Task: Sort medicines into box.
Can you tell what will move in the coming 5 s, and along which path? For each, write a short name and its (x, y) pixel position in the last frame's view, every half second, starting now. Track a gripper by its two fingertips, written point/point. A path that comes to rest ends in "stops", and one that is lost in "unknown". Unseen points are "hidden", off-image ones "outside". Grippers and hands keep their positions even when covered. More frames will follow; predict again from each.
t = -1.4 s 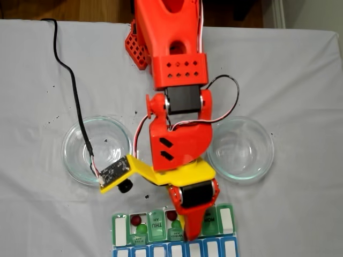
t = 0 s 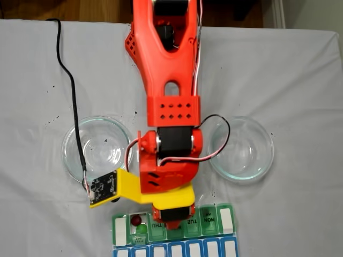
green FRI pillbox lid: (139, 239) (139, 239) (139, 239) (139, 239) (139, 239) (139, 239) (139, 231) (139, 228) stops
gripper: (169, 224)/(169, 224) (172, 204)/(172, 204) (171, 200)/(171, 200) (141, 236)/(141, 236) (126, 247)/(126, 247) outside (140, 237)/(140, 237) (139, 225)/(139, 225) (139, 225)/(139, 225) (144, 215)/(144, 215) (146, 211)/(146, 211)

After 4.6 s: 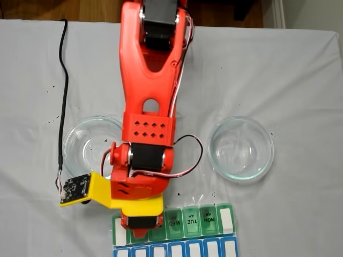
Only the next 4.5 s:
gripper: (145, 214)/(145, 214) (146, 209)/(146, 209) (147, 202)/(147, 202) (138, 204)/(138, 204) (153, 154)/(153, 154) (165, 115)/(165, 115) (167, 111)/(167, 111) stops

